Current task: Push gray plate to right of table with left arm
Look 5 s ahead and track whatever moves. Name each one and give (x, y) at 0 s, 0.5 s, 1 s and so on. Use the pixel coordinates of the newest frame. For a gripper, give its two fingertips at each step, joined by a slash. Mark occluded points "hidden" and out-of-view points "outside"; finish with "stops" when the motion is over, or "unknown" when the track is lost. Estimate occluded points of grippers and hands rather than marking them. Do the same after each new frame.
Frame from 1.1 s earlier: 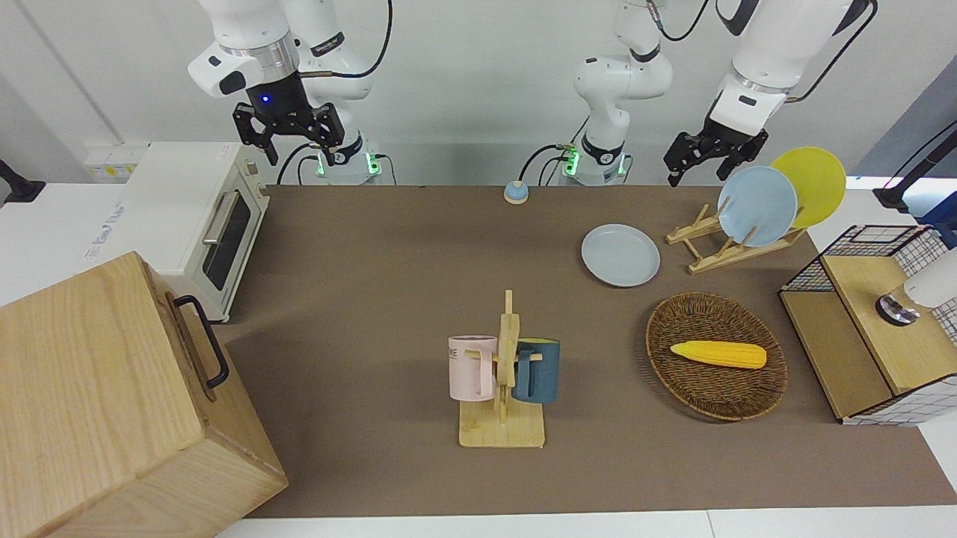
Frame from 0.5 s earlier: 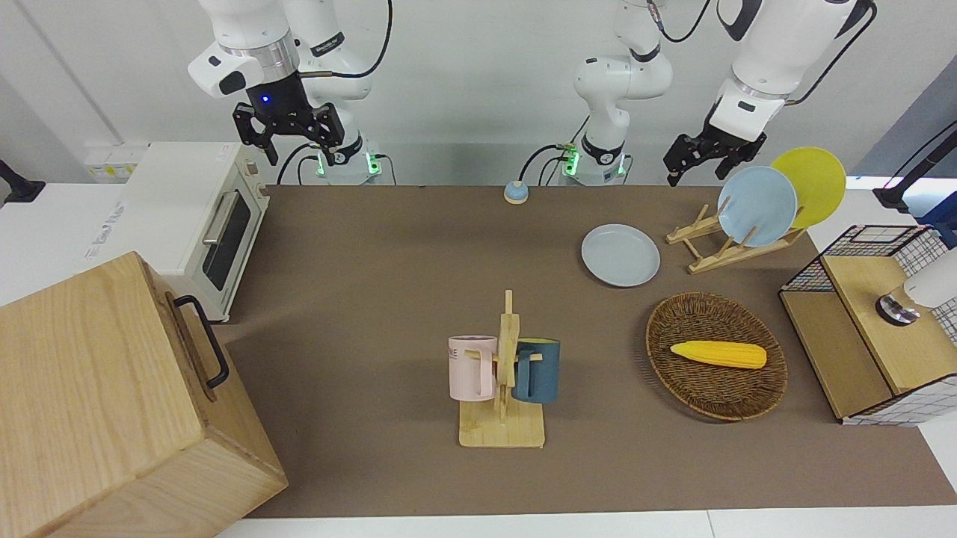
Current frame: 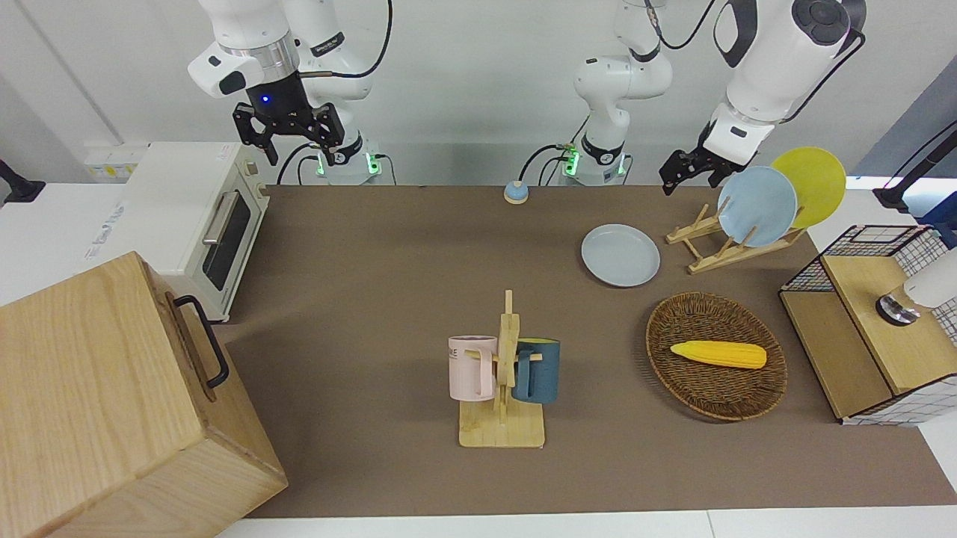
gray plate: (621, 256) (621, 256) (621, 256) (621, 256) (621, 256) (617, 251) (605, 251) (588, 252) (571, 254) (535, 254) (504, 254)
right gripper: (667, 194)/(712, 187) (660, 218)/(699, 212) (652, 231)/(687, 227) (641, 240)/(669, 240) (640, 244)/(658, 245) (643, 245)/(651, 247) (633, 246)/(638, 247) (616, 247)/(621, 248) (600, 248)/(604, 250) (563, 247)/(568, 248) (532, 247)/(537, 248)

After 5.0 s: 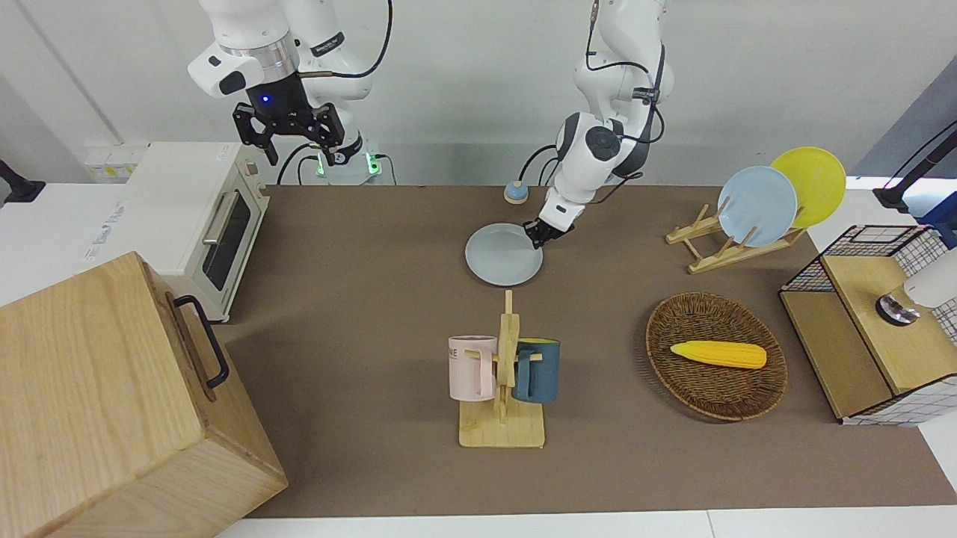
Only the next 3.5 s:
gray plate: (504, 254) (468, 256) (445, 259) (431, 263) (417, 265) stops
right gripper: (532, 247)/(537, 248) (496, 245)/(501, 247) (474, 249)/(478, 250) (460, 252)/(464, 253) (447, 255)/(453, 256) (440, 258)/(459, 259) (450, 256)/(485, 251) (515, 243)/(552, 238)

